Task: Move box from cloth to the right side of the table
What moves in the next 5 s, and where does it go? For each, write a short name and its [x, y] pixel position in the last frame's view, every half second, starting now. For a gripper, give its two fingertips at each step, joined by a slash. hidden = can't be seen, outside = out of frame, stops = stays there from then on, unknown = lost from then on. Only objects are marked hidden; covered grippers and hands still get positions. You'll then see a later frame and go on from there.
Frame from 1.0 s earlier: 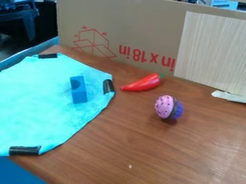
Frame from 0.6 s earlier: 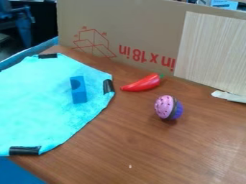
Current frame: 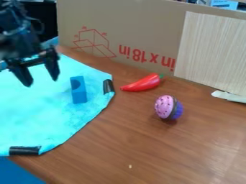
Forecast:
blue arch block: [78, 90] [78, 90] [78, 90] [78, 90] [78, 90] [78, 90] [87, 89] [113, 103] [132, 127] [135, 143] [135, 143]
turquoise cloth: [42, 101] [42, 101] [42, 101] [42, 101] [42, 101] [42, 101] [45, 102] [47, 103] stops
black robot gripper: [29, 86]/[55, 81] [50, 81]/[76, 74] [55, 85]/[81, 78] [62, 90]/[88, 82] [69, 94]/[95, 86] [73, 90]/[93, 88] [84, 87]/[97, 90] [111, 102]/[125, 106] [130, 127]/[146, 130] [129, 139]/[150, 142] [123, 129]/[157, 135]

